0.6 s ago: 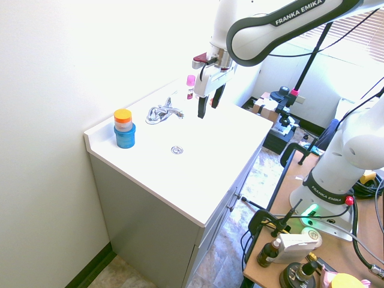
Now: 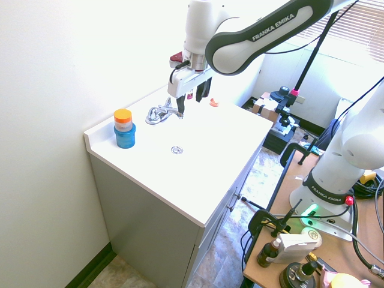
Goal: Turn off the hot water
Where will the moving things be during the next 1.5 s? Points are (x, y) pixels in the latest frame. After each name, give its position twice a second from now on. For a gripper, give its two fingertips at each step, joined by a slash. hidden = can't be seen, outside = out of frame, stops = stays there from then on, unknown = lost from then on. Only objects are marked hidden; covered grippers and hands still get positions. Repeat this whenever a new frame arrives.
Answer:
robot gripper: (181, 112)/(198, 101) (171, 109)/(188, 97) (163, 110)/(180, 98) (157, 115)/(175, 104)

